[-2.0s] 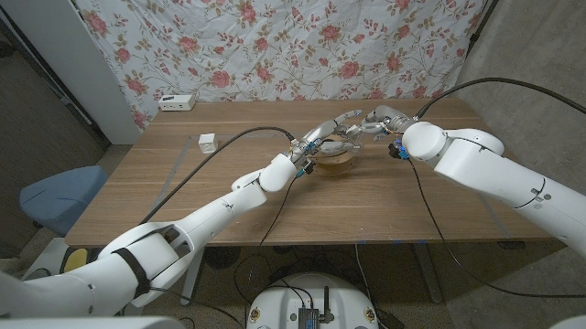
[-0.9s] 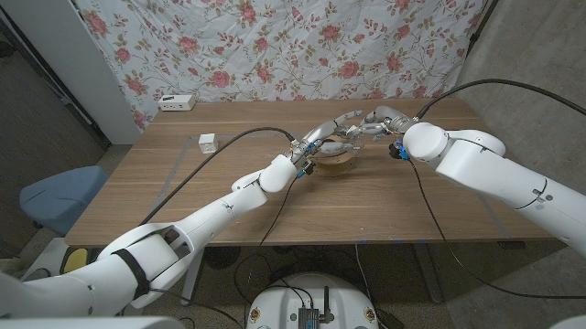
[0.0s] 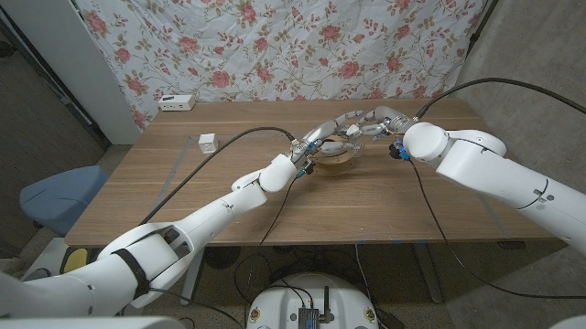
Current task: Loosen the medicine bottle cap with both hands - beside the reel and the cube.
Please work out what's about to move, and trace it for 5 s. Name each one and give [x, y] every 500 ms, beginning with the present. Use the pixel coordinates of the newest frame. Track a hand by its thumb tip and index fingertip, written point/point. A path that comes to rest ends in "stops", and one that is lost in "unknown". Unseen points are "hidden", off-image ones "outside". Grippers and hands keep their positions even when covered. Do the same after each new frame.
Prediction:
clear medicine bottle: [353, 143] [353, 144] [353, 144] [353, 144] [353, 144] [353, 144] [353, 143] [352, 141] [349, 139] [342, 139] [332, 141]
white bottle cap: [353, 131] [353, 131] [353, 131] [353, 130] [354, 128] [356, 125] [359, 121] [362, 116] [366, 112] [369, 110] [370, 110]
left robot hand: [353, 146]/[363, 111] [354, 146]/[363, 112] [354, 147]/[363, 112] [354, 147]/[363, 113] [353, 147]/[362, 113] [353, 146]/[362, 112] [352, 145]/[360, 112] [351, 145]/[357, 110] [347, 145]/[351, 109] [340, 145]/[344, 109] [331, 147]/[334, 109]
right robot hand: [358, 132]/[356, 125] [358, 133]/[356, 125] [359, 133]/[356, 125] [359, 131]/[356, 125] [360, 130]/[357, 123] [361, 127]/[359, 119] [364, 124]/[362, 115] [367, 120]/[366, 112] [371, 116]/[370, 108] [374, 114]/[373, 106] [375, 114]/[375, 106]

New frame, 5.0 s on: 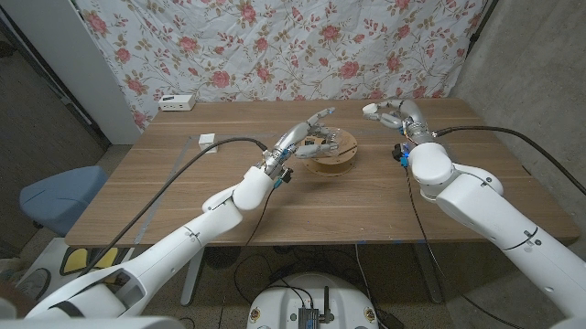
clear medicine bottle: [332, 141] [323, 143] [314, 145] [305, 149] [297, 153] [293, 158] [290, 162] [289, 166] [287, 169] stops
white bottle cap: [370, 110] [370, 112] [371, 115] [372, 119] [373, 124] [373, 128] [374, 131] [376, 135] [377, 138] stops
left robot hand: [331, 147]/[334, 109] [322, 149]/[323, 110] [313, 151]/[312, 111] [305, 154]/[303, 115] [299, 157]/[294, 120] [295, 163]/[290, 126] [292, 168]/[286, 132] [292, 171]/[285, 136] [291, 174]/[284, 140] stops
right robot hand: [375, 114]/[375, 106] [375, 118]/[375, 109] [375, 121]/[376, 112] [375, 126]/[377, 116] [375, 131]/[379, 122] [375, 134]/[380, 126] [376, 138]/[380, 130] [377, 141]/[382, 133] [378, 144]/[383, 137] stops

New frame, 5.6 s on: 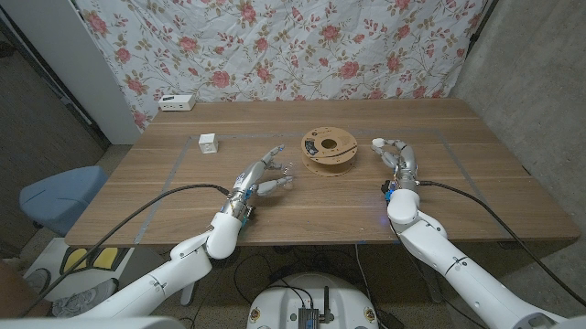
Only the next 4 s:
left robot hand: [291, 178]/[284, 146] [291, 180]/[283, 148] [290, 181]/[283, 148] [288, 182]/[283, 149] [287, 182]/[282, 148] [287, 183]/[282, 149] [285, 183]/[281, 149] [285, 175]/[277, 142] [285, 164]/[273, 133]
right robot hand: [378, 149]/[384, 142] [378, 150]/[385, 142] [377, 150]/[385, 142] [375, 150]/[385, 141] [373, 148]/[389, 137] [373, 146]/[392, 135] [372, 144]/[393, 133] [371, 142]/[394, 131] [372, 139]/[394, 128]

